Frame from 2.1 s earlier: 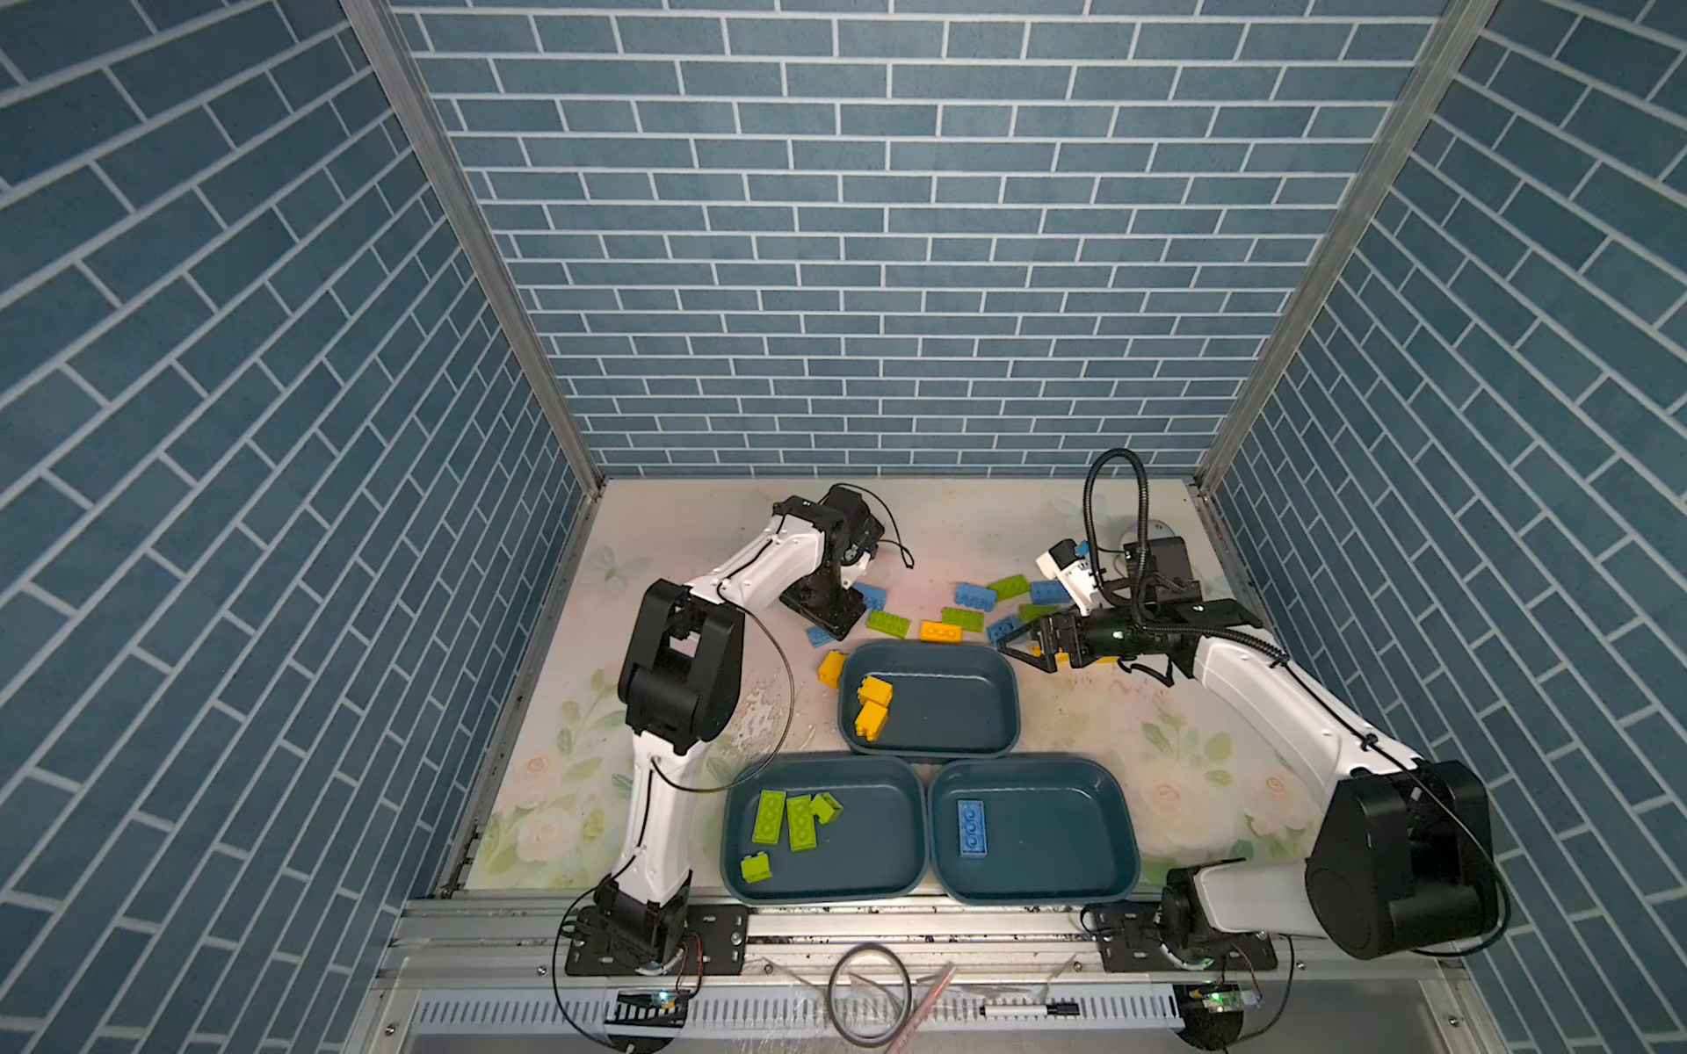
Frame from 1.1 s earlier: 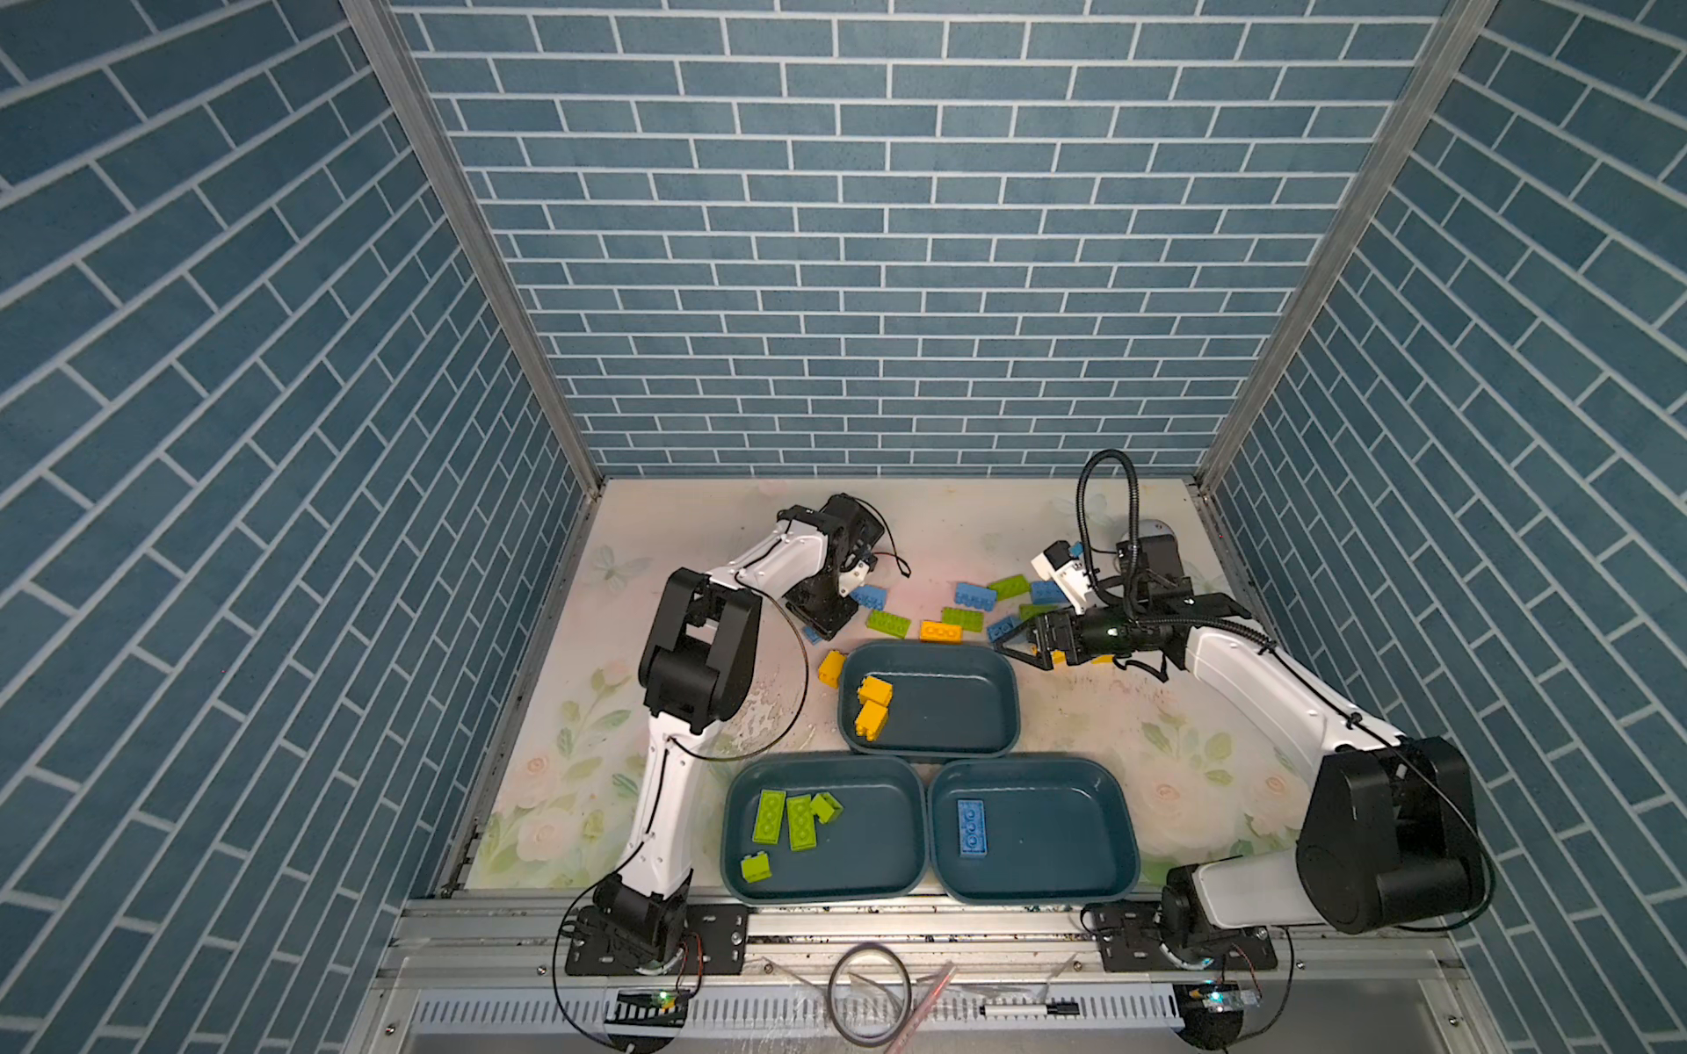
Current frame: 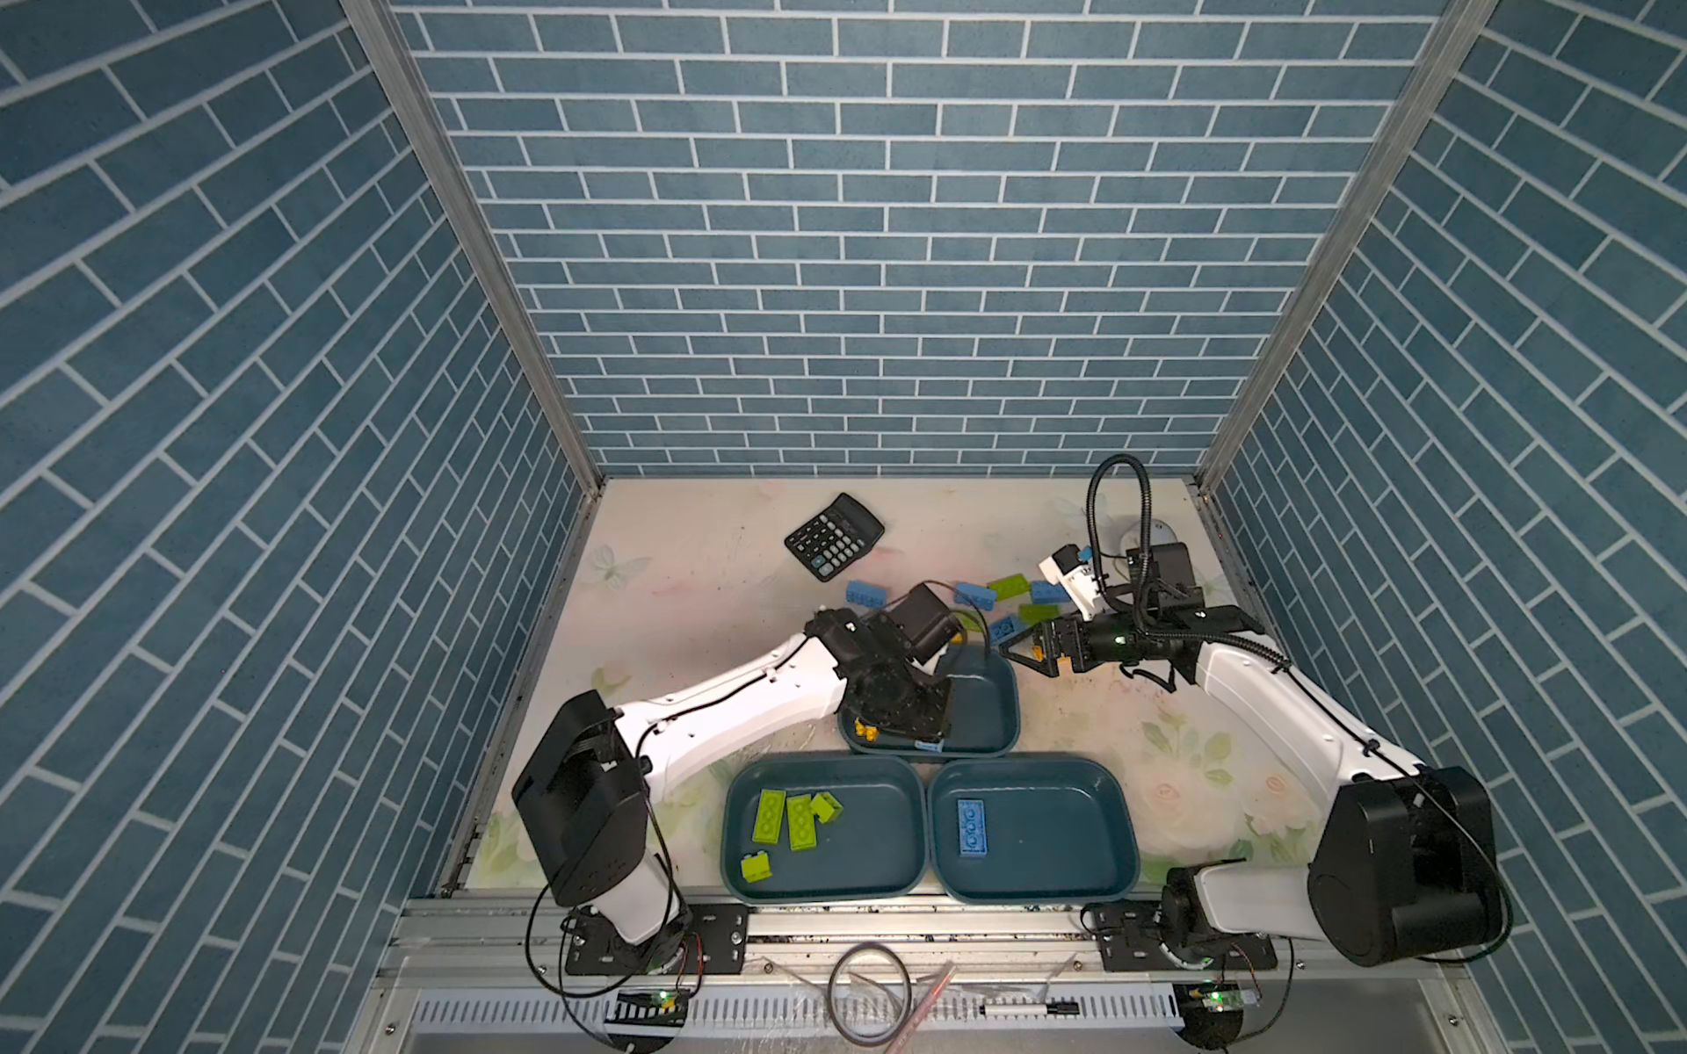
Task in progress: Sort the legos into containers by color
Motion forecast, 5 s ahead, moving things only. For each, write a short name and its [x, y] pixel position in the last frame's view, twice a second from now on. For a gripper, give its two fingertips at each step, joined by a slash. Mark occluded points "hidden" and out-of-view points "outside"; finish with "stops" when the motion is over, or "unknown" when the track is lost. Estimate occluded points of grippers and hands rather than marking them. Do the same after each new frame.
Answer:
long blue lego brick: [925, 738] [967, 819] [956, 829] stops
robot's left gripper: [932, 727]/[953, 730] [969, 803]/[991, 805] [937, 813]/[974, 815] [870, 683]/[915, 682] [785, 624]/[826, 631] [791, 672]/[828, 681] [804, 675]/[841, 682] [794, 654]/[831, 656] [792, 648]/[830, 649] [813, 630]/[849, 631] [808, 641]/[828, 644]

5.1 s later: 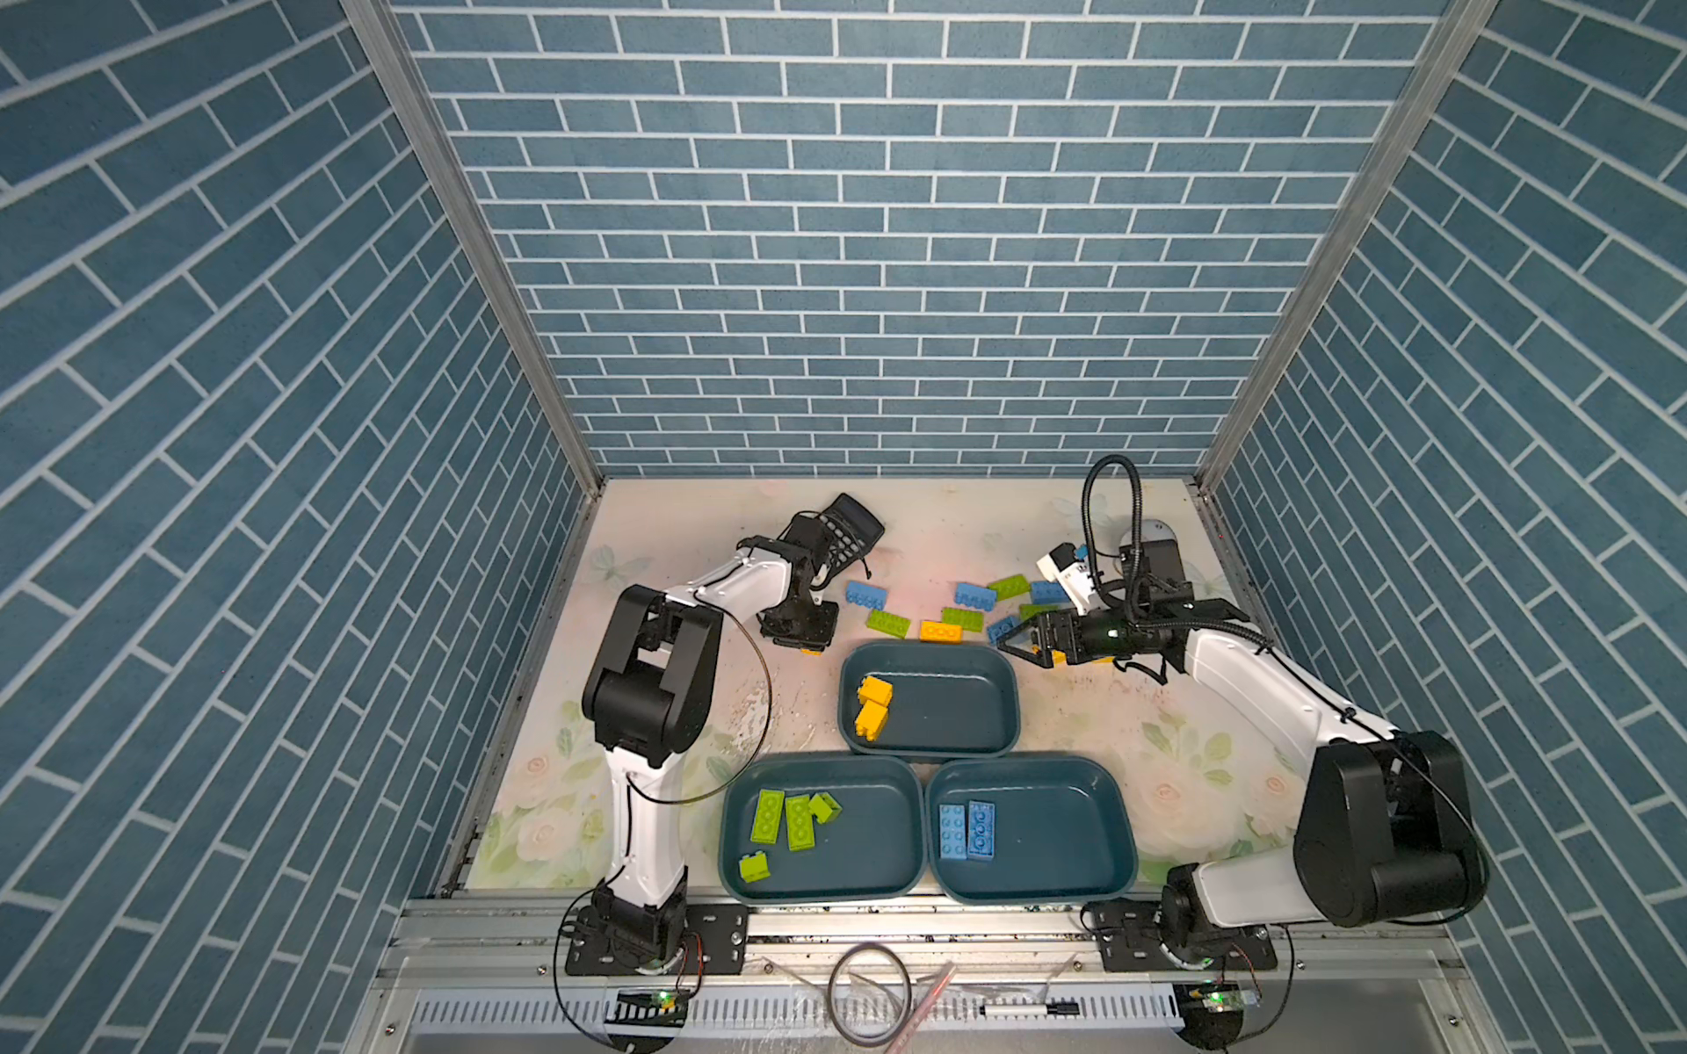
long blue lego brick: [865, 596] [865, 596] [865, 596] [865, 596] hidden hidden hidden [872, 607] [909, 668] [945, 729] [975, 817]
robot's left gripper: [808, 640]/[825, 643] [841, 632]/[862, 635] [897, 709]/[919, 711] [891, 681]/[925, 685] [866, 607]/[909, 605] [848, 607]/[884, 587] [859, 602]/[883, 575] [861, 596]/[871, 583] [865, 580]/[875, 572] [920, 651]/[935, 649] [986, 802]/[1000, 812]

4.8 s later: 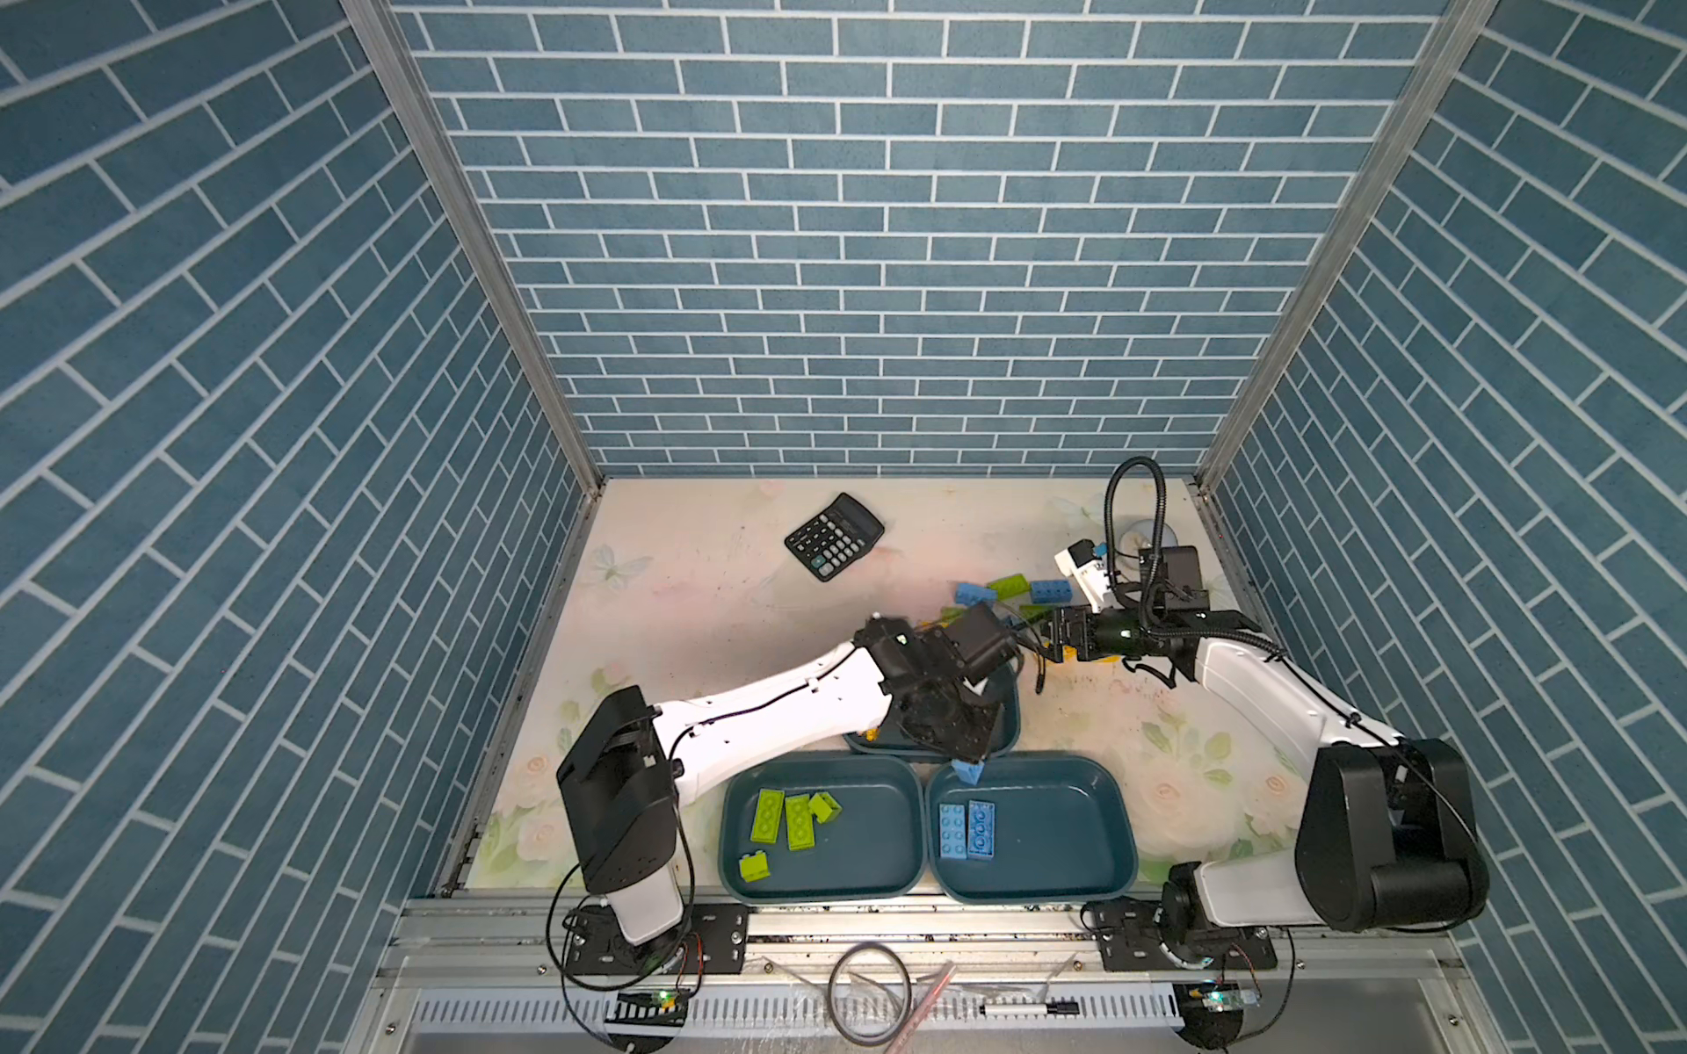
long blue lego brick: [965, 762] [977, 835] [979, 864] [981, 878] stops
robot's left gripper: [974, 743]/[991, 748] [983, 830]/[994, 844] [974, 833]/[994, 866] [935, 681]/[965, 713] [879, 603]/[914, 623] [878, 607]/[918, 614] [873, 605]/[913, 599] [870, 640]/[899, 614] [882, 624]/[904, 596] stops

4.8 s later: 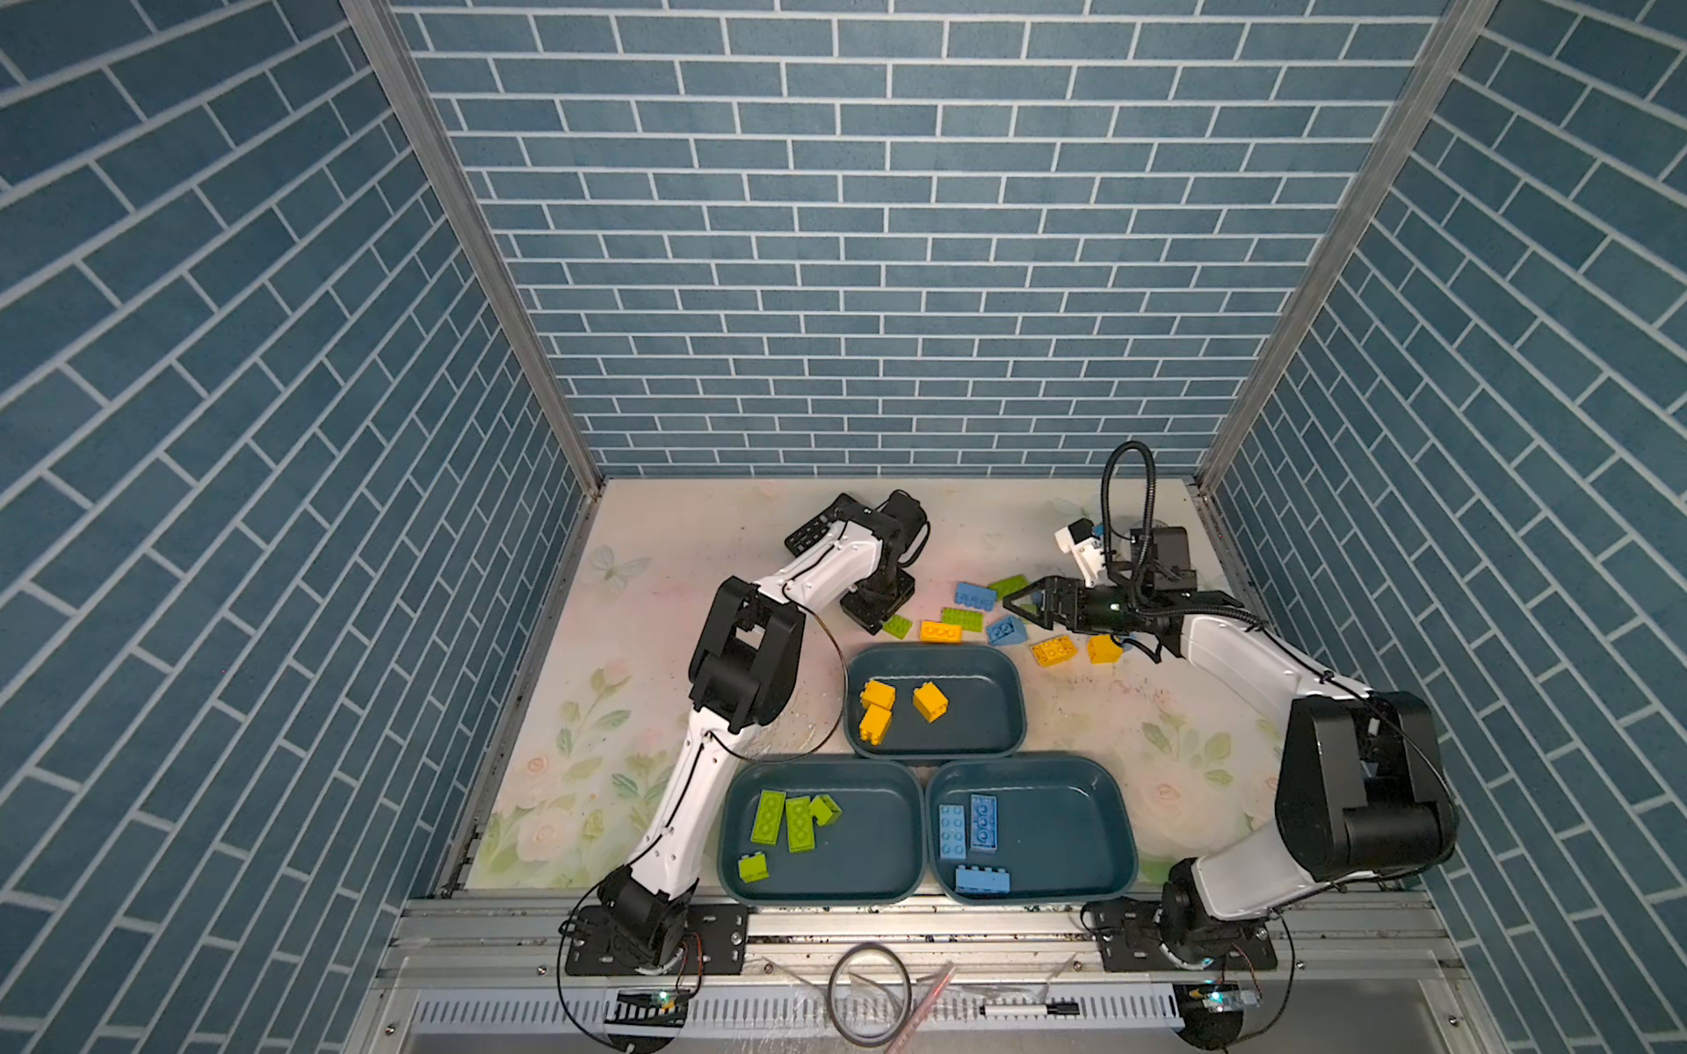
long green lego brick: [891, 622] [894, 622] [887, 611] [868, 621] [843, 694] [813, 825] [798, 858] stops
robot's left gripper: [876, 625]/[895, 603] [886, 626]/[903, 609] [885, 614]/[898, 602] [865, 589]/[883, 581] [843, 700]/[865, 696] [807, 826]/[830, 822] [792, 822]/[842, 816] [812, 703]/[877, 698] [813, 637]/[864, 624] [800, 644]/[849, 627] [794, 651]/[842, 632]
robot's right gripper: [1006, 601]/[1038, 607] [1009, 610]/[1041, 615] [1012, 615]/[1044, 619] [1015, 608]/[1046, 610] [987, 630]/[1015, 621] [975, 665]/[1005, 654] [975, 670]/[1006, 658] [970, 615]/[1004, 599] [978, 607]/[1004, 582] [970, 605]/[985, 584] [968, 602]/[974, 593]

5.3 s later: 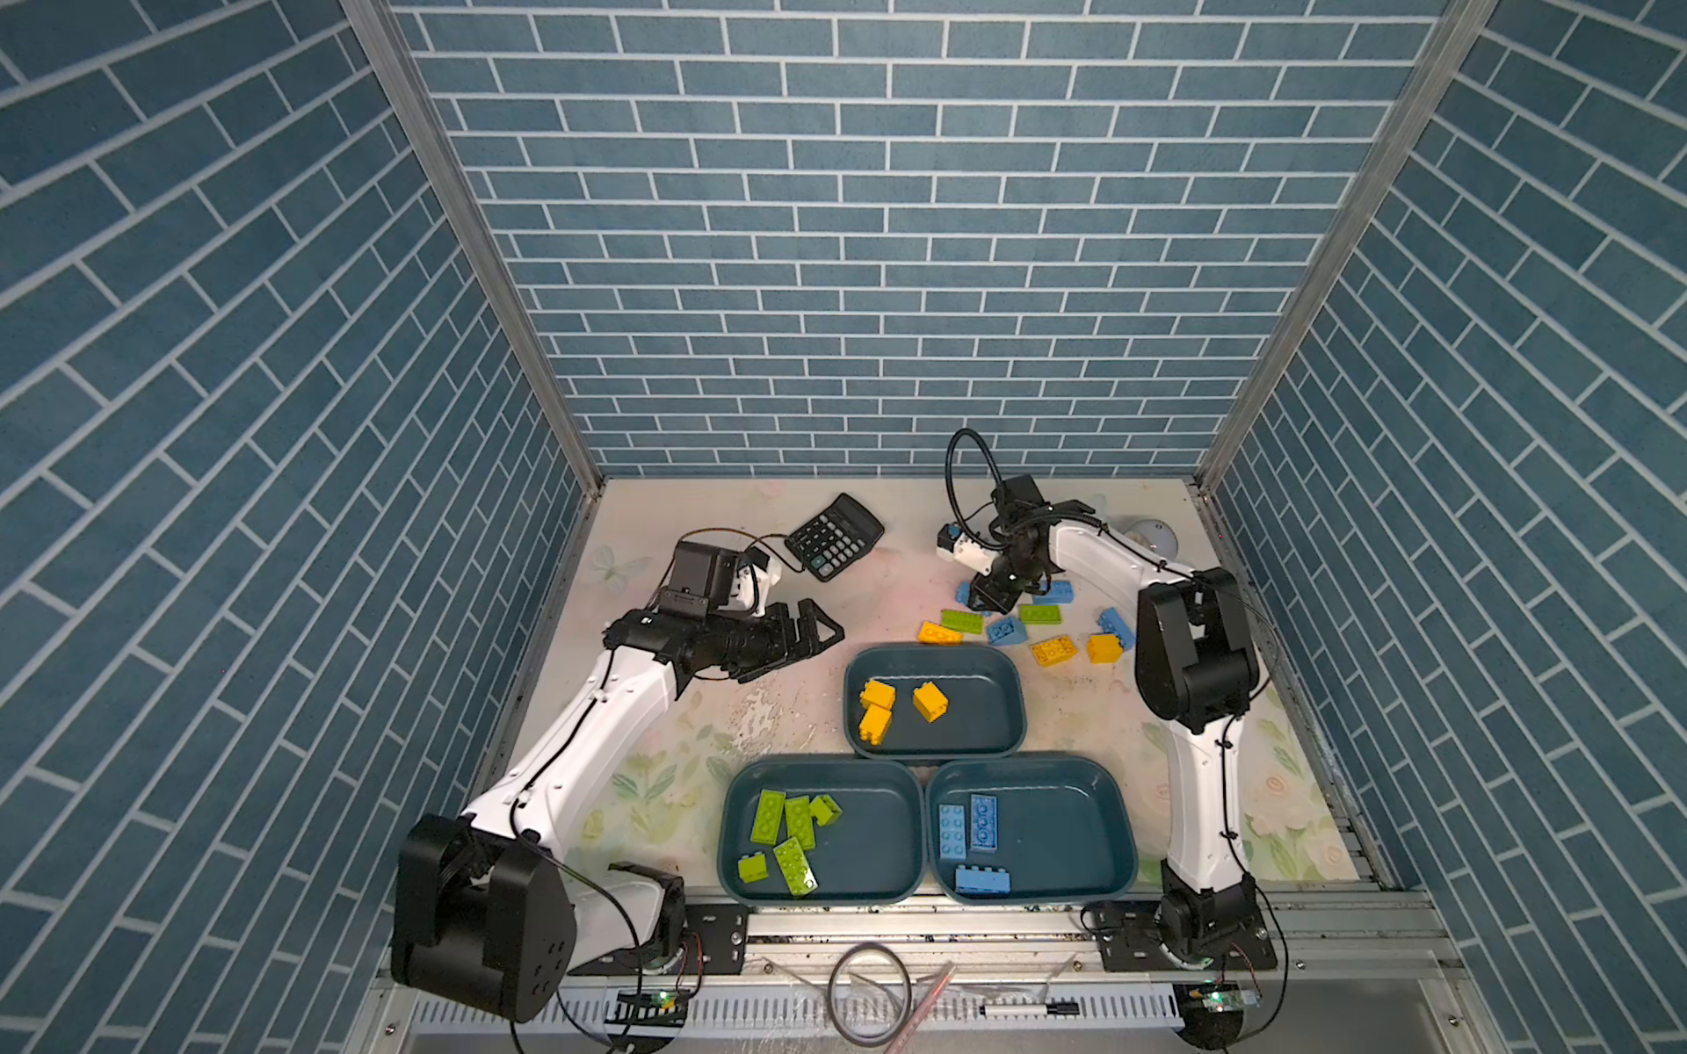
long blue lego brick: [978, 596] [986, 696] [997, 785] [1017, 839] [1033, 856] stops
robot's right gripper: [970, 606]/[976, 597] [978, 679]/[983, 666] [1013, 813]/[1014, 796] [1016, 834]/[1017, 792] [998, 660]/[1021, 630] [971, 607]/[989, 581] [956, 626]/[969, 601] [954, 632]/[964, 610] [958, 631]/[968, 609] [970, 623]/[978, 604] [968, 617]/[975, 601]

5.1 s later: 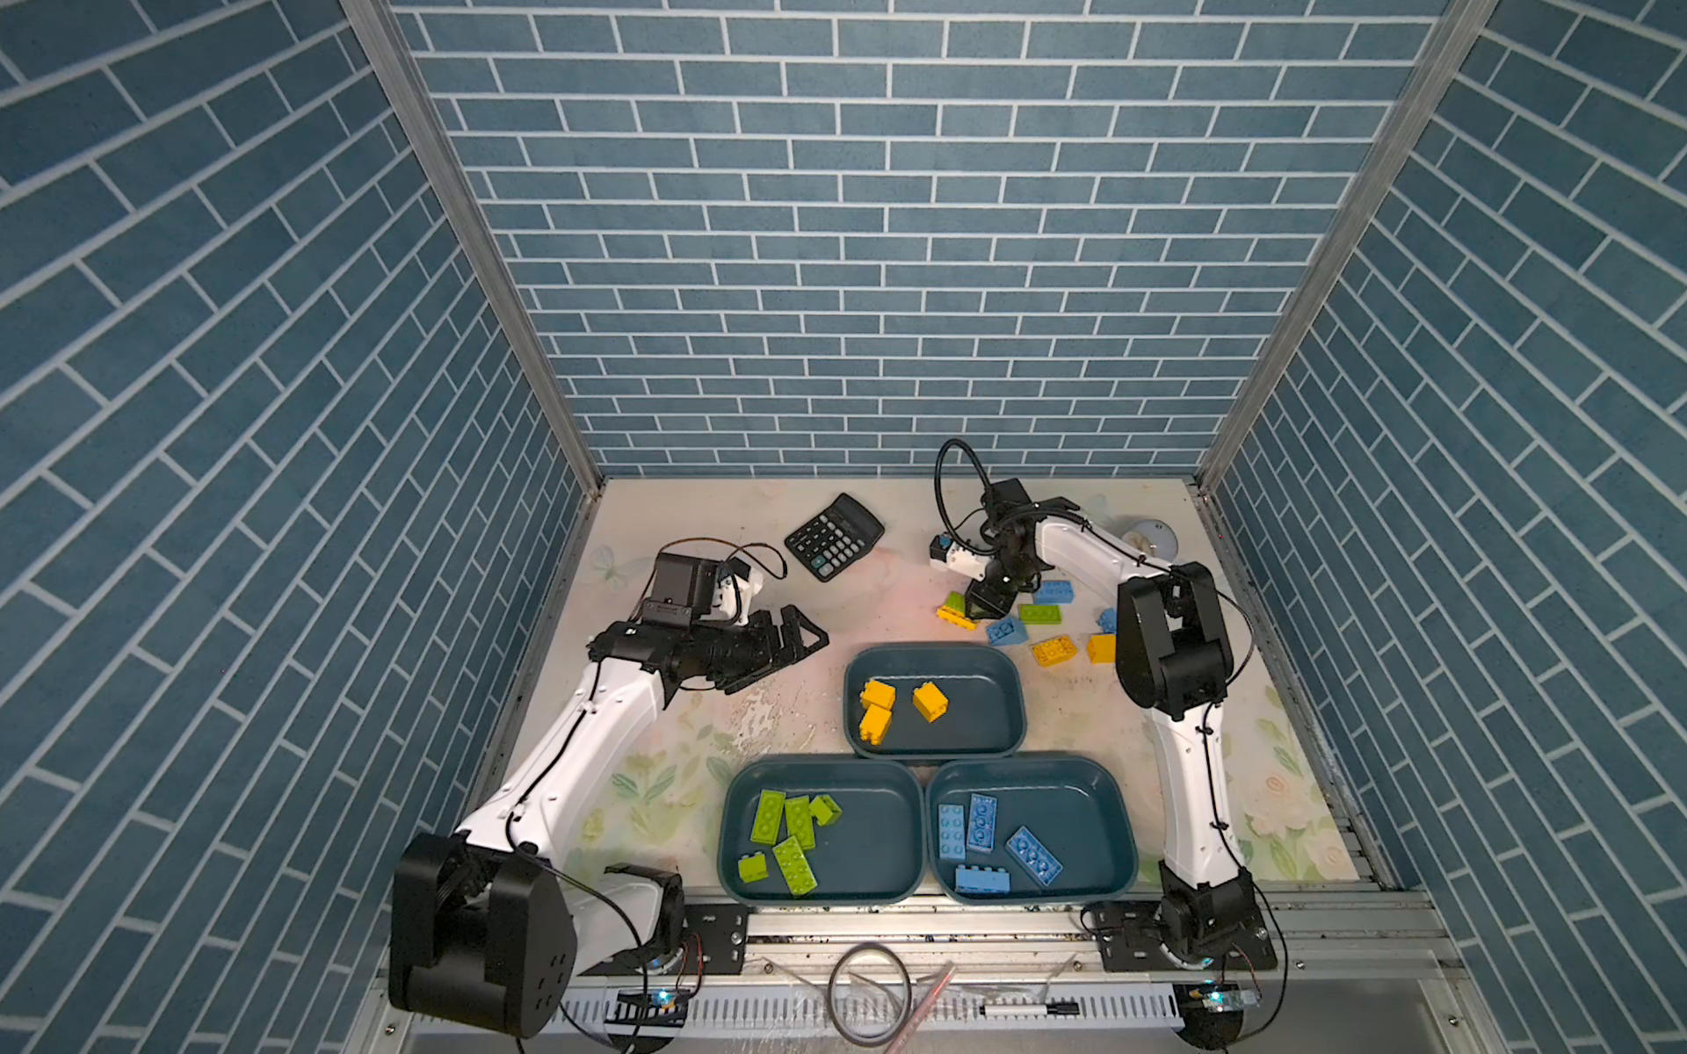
long green lego brick: [965, 606] [965, 606] [963, 606] [962, 606] [962, 606] [962, 606] [966, 597] [926, 674] [872, 787] [843, 838] [843, 838]
robot's right gripper: [969, 617]/[977, 601] [978, 619]/[991, 595] [972, 626]/[985, 598] [966, 622]/[979, 593] [960, 602]/[976, 575] [956, 618]/[971, 595] [962, 610]/[970, 598] [933, 657]/[937, 638] [867, 807]/[862, 782] [888, 755]/[889, 706] [956, 621]/[974, 590]

